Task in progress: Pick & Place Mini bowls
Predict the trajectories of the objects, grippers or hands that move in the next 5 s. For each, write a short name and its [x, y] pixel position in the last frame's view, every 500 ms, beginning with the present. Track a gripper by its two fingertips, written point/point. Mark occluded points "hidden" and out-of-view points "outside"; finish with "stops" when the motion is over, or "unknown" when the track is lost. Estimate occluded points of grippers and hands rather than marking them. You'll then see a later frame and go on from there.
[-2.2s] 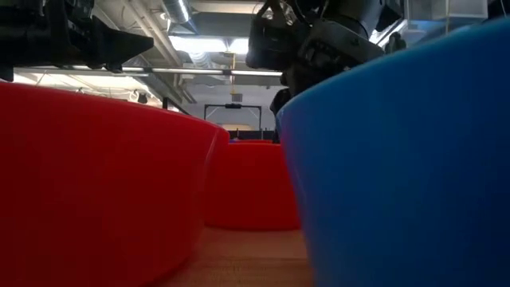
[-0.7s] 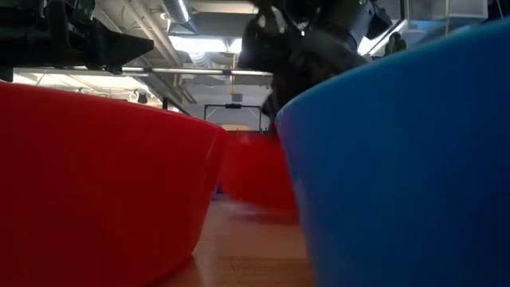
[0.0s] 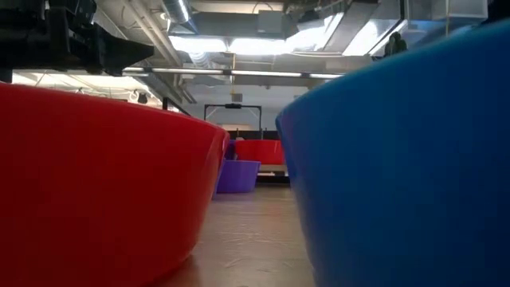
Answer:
red mini bowl: hidden [465, 0] [467, 1] [468, 2] [469, 2] [403, 1] [314, 44] [265, 105] [260, 132] [260, 140] [259, 144]
robot's right gripper: outside outside [426, 1]/[425, 2] [429, 6]/[428, 6] [429, 6]/[428, 7] [386, 8]/[385, 9] [286, 27]/[286, 27] [267, 115]/[267, 115] [266, 129]/[266, 129] [266, 134]/[266, 134] [267, 144]/[267, 144]

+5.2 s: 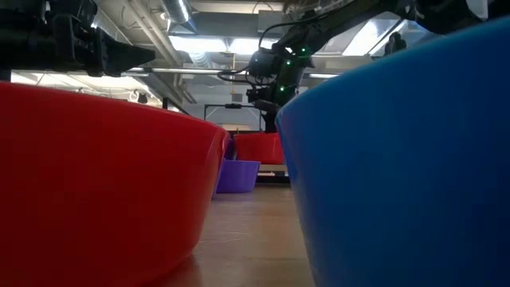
robot's left gripper: [155, 55]/[155, 55] [155, 55]/[155, 55] [155, 58]/[155, 58] [155, 59]/[155, 59] [155, 58]/[155, 58] [155, 57]/[155, 57] [146, 5]/[145, 5] [149, 16]/[149, 15] [150, 21]/[150, 21] stops
robot's right gripper: [267, 145]/[268, 145] [261, 136]/[265, 135] [223, 31]/[224, 37] outside outside outside outside stops

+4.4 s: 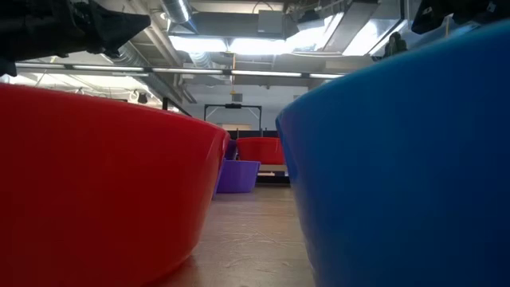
robot's left gripper: [150, 21]/[150, 21] [150, 21]/[150, 21] [150, 22]/[150, 21] [151, 25]/[151, 25] [151, 26]/[151, 26] [152, 32]/[152, 31] stops
robot's right gripper: outside outside outside outside [363, 67]/[350, 72] [407, 114]/[369, 124] [413, 163]/[373, 166] [412, 196]/[374, 194] [380, 194]/[376, 193] [351, 118]/[350, 118] outside

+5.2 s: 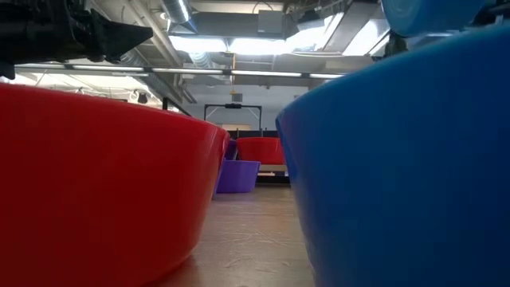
blue mini bowl: [435, 0] [453, 0] [465, 0] [465, 2] [465, 3] [466, 3] [471, 2] [476, 0] [465, 0] [460, 0] [435, 3]
robot's left gripper: [152, 33]/[152, 32] [152, 33]/[152, 32] [152, 33]/[152, 32] [152, 33]/[152, 32] [152, 32]/[152, 32] [152, 31]/[152, 31] [150, 21]/[150, 21] outside outside outside outside
robot's right gripper: outside outside [422, 6]/[421, 7] [422, 9]/[421, 10] [422, 9]/[422, 9] [416, 17]/[415, 18] [415, 8]/[414, 9] outside outside outside outside

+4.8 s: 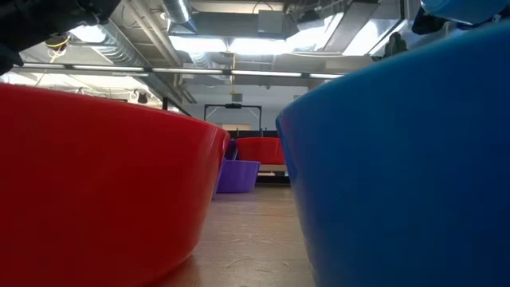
blue mini bowl: [461, 0] [398, 7] [334, 31] [294, 84] [295, 126] [299, 137] [296, 142] [294, 143] [293, 144] hidden hidden
robot's right gripper: outside outside [319, 24]/[319, 24] [292, 82]/[292, 82] [301, 123]/[301, 123] [305, 135]/[305, 135] [303, 137]/[304, 137] [299, 137]/[299, 137] [299, 139]/[299, 139] [302, 147]/[302, 147] [302, 149]/[304, 149]

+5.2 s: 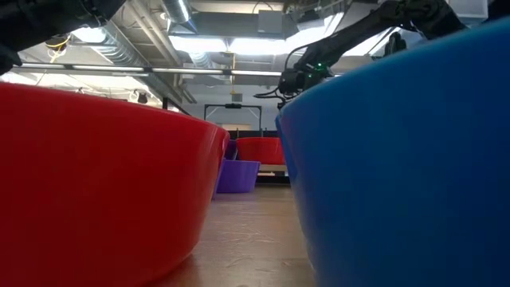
robot's right gripper: [299, 149]/[302, 149] [293, 148]/[295, 147] [309, 150]/[311, 149] [309, 150]/[311, 149] [301, 146]/[303, 144] [294, 33]/[295, 35] outside [383, 15]/[383, 15] outside [400, 9]/[399, 9] [402, 10]/[399, 11]

